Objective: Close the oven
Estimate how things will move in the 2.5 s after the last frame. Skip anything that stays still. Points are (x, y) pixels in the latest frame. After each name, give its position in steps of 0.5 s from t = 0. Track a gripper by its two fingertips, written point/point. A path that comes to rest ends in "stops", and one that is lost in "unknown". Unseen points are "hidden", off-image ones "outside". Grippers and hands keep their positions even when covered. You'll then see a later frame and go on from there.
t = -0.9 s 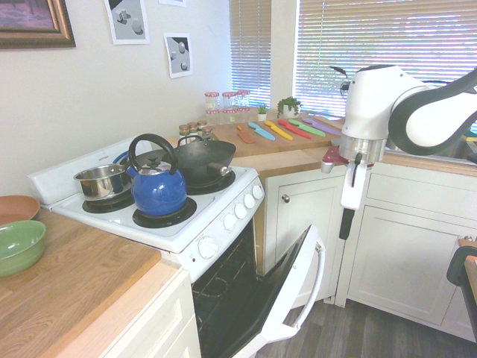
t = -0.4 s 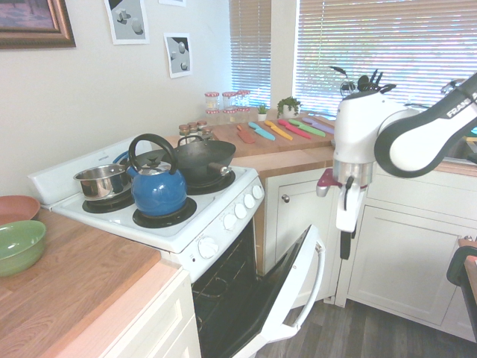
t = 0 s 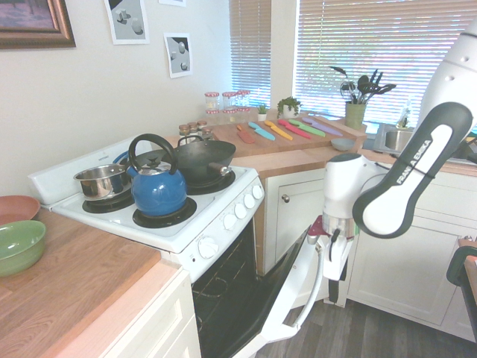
white oven door: (271, 306) (271, 306) (265, 304) (254, 303) (243, 302) (232, 301)
robot gripper: (332, 302)/(335, 299) (314, 315)/(316, 312) (294, 304)/(297, 301) (272, 293)/(274, 290) (249, 283)/(251, 280) (226, 272)/(228, 269)

